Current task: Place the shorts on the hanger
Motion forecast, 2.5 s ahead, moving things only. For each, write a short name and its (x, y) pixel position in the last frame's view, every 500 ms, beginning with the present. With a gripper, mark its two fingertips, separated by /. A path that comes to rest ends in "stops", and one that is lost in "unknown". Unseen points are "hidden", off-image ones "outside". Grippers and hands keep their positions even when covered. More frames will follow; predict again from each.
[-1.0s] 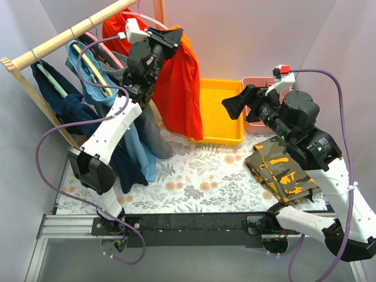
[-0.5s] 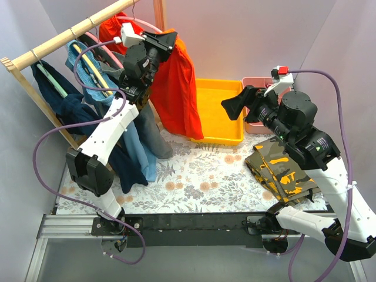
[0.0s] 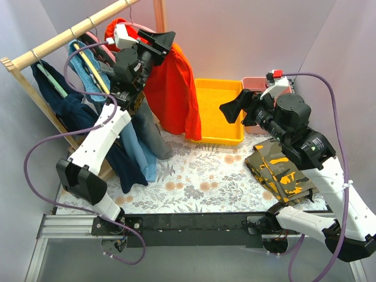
orange-red shorts: (164, 83) (151, 93) (150, 91) (151, 90) (152, 86) (151, 80)
robot's left gripper: (167, 41)/(173, 33) (156, 67)/(169, 55) (151, 85)/(169, 77) (157, 90)/(175, 90) (179, 114)/(198, 122) (190, 162)/(209, 169)
robot's right gripper: (221, 105)/(241, 105) (222, 112)/(241, 111) (218, 118)/(237, 117) (215, 122)/(234, 121) (217, 125)/(236, 123) (231, 150)/(250, 151)

